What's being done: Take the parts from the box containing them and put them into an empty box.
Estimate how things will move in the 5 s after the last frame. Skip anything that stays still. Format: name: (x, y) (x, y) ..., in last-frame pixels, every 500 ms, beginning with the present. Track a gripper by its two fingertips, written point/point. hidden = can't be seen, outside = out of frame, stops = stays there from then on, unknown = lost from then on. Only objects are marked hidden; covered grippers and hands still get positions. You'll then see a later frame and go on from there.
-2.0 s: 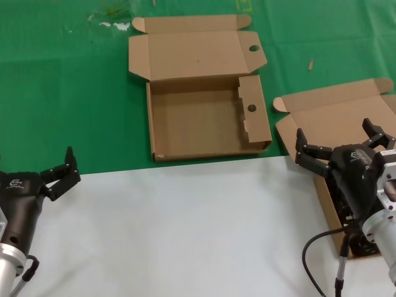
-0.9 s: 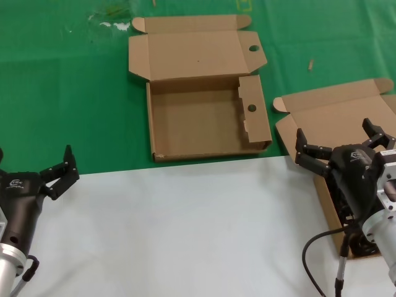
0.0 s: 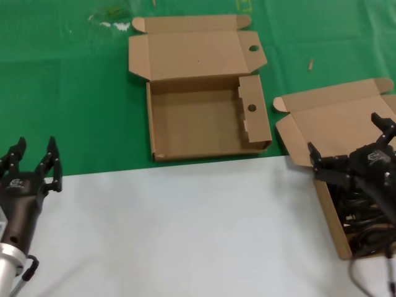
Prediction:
robot's left gripper: (21, 140)/(49, 139) (30, 138)/(41, 138) (33, 138)/(37, 138) stops
robot's right gripper: (313, 146)/(373, 117) (332, 191)/(361, 128) (379, 220)/(372, 151) outside/(377, 160) (387, 218)/(371, 168) (382, 205)/(373, 178) (374, 188)/(371, 180) (353, 136)/(352, 132) (356, 137)/(354, 133) (381, 168)/(377, 155) (394, 202)/(384, 167)

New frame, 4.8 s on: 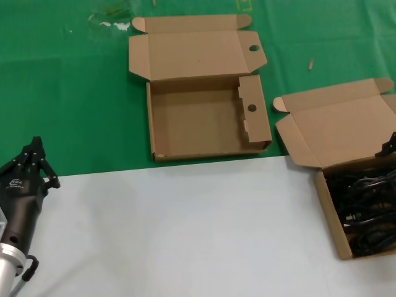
bundled black power cord: (376, 186) (376, 186) (376, 186) (376, 187) (375, 185) (356, 135) (301, 118) (238, 112) (197, 108) (194, 108) (194, 108)
robot's right gripper: (391, 190)/(384, 165) (395, 213)/(382, 164) (392, 214)/(381, 170) (381, 207)/(374, 180) (378, 195)/(375, 183) (363, 145)/(360, 133) (267, 93)/(265, 81) (209, 106)/(207, 95) (195, 115)/(192, 103) (200, 107)/(197, 80) (216, 104)/(224, 55)

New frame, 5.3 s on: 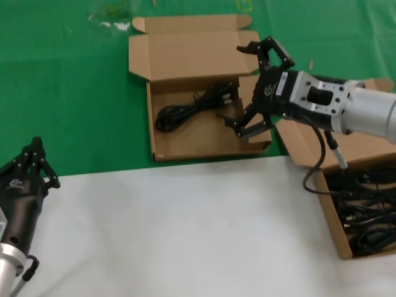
robot's left gripper: (33, 138)/(37, 138) (32, 138)/(38, 138) (26, 139)/(44, 138) (12, 142)/(56, 141) (0, 146)/(65, 145) outside/(67, 147) stops
robot's right gripper: (220, 114)/(237, 55) (216, 116)/(242, 52) (214, 111)/(253, 53) (226, 108)/(276, 61) (249, 110)/(307, 77) (281, 122)/(343, 105) (294, 129)/(357, 117) stops

